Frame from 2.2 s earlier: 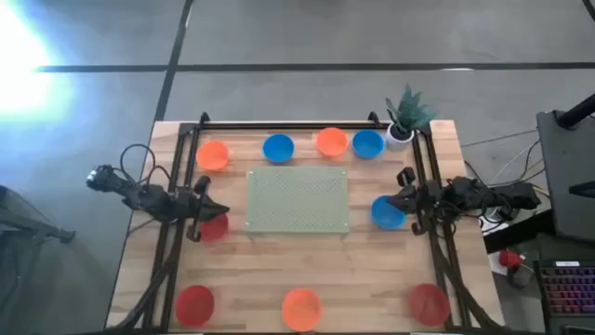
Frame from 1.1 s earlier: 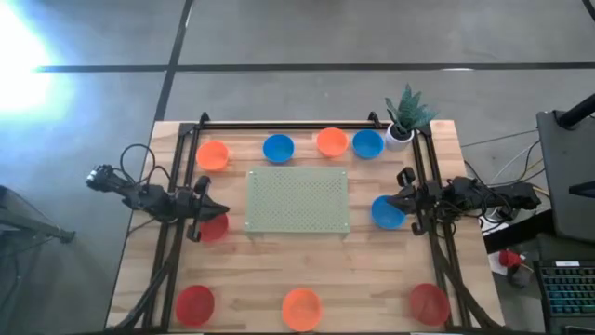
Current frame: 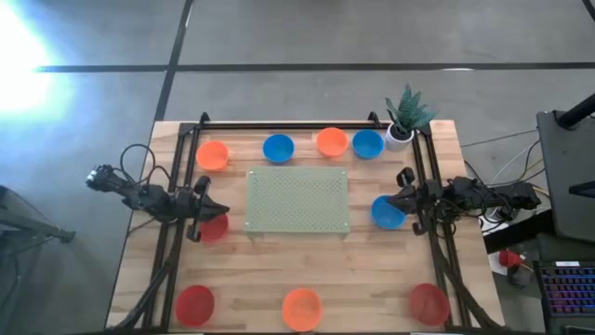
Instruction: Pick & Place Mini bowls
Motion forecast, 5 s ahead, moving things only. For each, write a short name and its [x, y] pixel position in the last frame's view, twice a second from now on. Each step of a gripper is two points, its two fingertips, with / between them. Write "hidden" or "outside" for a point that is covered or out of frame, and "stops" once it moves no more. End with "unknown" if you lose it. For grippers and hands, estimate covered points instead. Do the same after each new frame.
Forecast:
blue mini bowl: [389, 212] [389, 212] [389, 212] [389, 212] [389, 212] [389, 212] [389, 212] [391, 214] [389, 211] [380, 202] hidden
robot's left gripper: [230, 212]/[230, 212] [230, 212]/[230, 212] [230, 212]/[230, 212] [230, 211]/[230, 211] [229, 203]/[229, 203] [224, 195]/[224, 195] stops
robot's right gripper: [386, 200]/[386, 200] [395, 168]/[395, 168] [395, 159]/[395, 159] [392, 187]/[392, 187] [387, 210]/[387, 210] [377, 219]/[382, 216] [375, 227]/[381, 224] [375, 229]/[379, 226] [378, 226]/[378, 226] [367, 217]/[367, 217] [347, 215]/[347, 215]

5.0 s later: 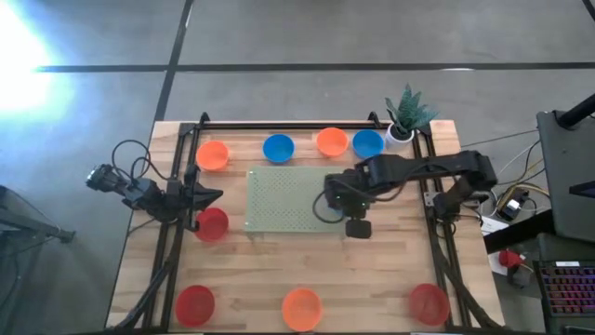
robot's left gripper: [226, 197]/[226, 197] [226, 197]/[226, 197] [226, 197]/[226, 197] [226, 197]/[226, 197] [226, 196]/[226, 196] [222, 183]/[222, 183] [221, 186]/[221, 186] [217, 203]/[218, 205] [213, 205]/[215, 211] stops
robot's right gripper: [346, 215]/[346, 215] [337, 216]/[337, 216] [338, 218]/[337, 215] [338, 220]/[336, 212] [335, 214]/[334, 208] [339, 209]/[338, 204] [341, 200]/[339, 195] [347, 196]/[345, 190] stops

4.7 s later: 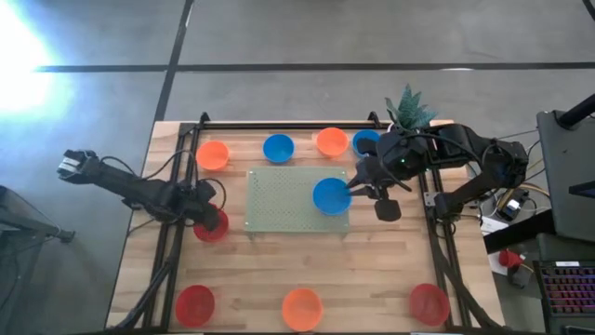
red mini bowl: [211, 224] [211, 224] [212, 224] [212, 224] [213, 223] [215, 223] [216, 222] [217, 227] [227, 232] [228, 220] [237, 211]
robot's left gripper: [209, 205]/[213, 209] [209, 205]/[213, 209] [213, 204]/[216, 209] [224, 207]/[225, 213] [223, 209]/[224, 214] [227, 207]/[227, 213] [226, 205]/[227, 211] [224, 210]/[225, 215] [227, 217]/[227, 217] [219, 207]/[219, 207] [241, 190]/[241, 190]

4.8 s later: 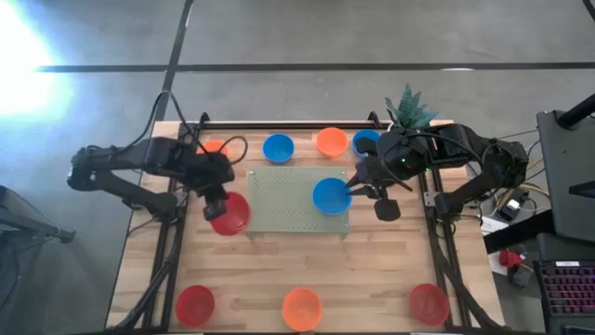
red mini bowl: [229, 213] [249, 208] [269, 202] [289, 196] [290, 197] stops
robot's left gripper: [230, 196]/[230, 196] [256, 181]/[256, 181] [276, 182]/[276, 182] [284, 182]/[284, 182] [286, 183]/[286, 183] [286, 183]/[286, 183] [287, 179]/[288, 182] [284, 191]/[284, 195] [292, 193]/[292, 196] [297, 187]/[297, 191] [299, 183]/[299, 187]

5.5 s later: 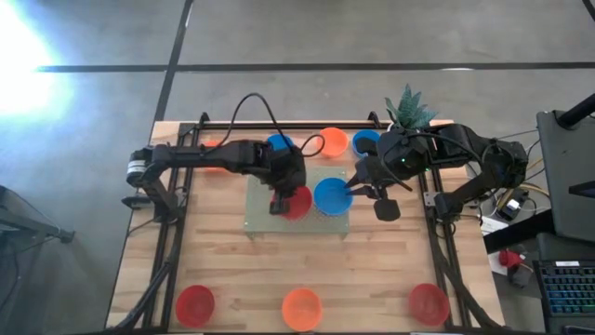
robot's left gripper: [295, 190]/[295, 194] [298, 187]/[298, 191] [299, 182]/[299, 186] [284, 163]/[285, 167] [240, 138]/[243, 140] [217, 138]/[221, 139] [216, 152]/[219, 153] [224, 153]/[227, 153] [226, 158]/[229, 159] [223, 163]/[226, 164] [225, 165]/[225, 165]

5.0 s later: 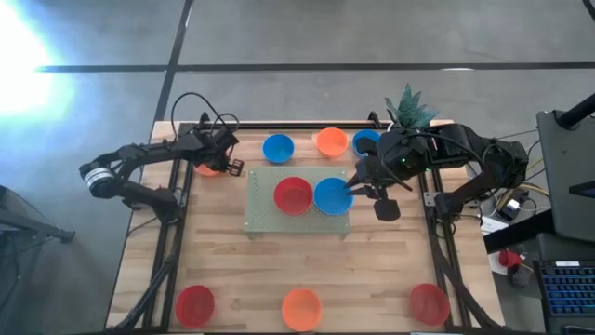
orange mini bowl: [210, 161] [214, 154] [216, 152] [228, 158] [242, 165] [248, 177] [255, 189] [259, 196] stops
robot's left gripper: [225, 165]/[225, 165] [229, 158]/[229, 158] [232, 158]/[232, 158] [236, 163]/[236, 163] [244, 184]/[244, 184] [245, 208]/[245, 208] [249, 215]/[249, 215] [253, 216]/[253, 216] [254, 211]/[252, 215] [259, 208]/[258, 213] [252, 178]/[252, 183]

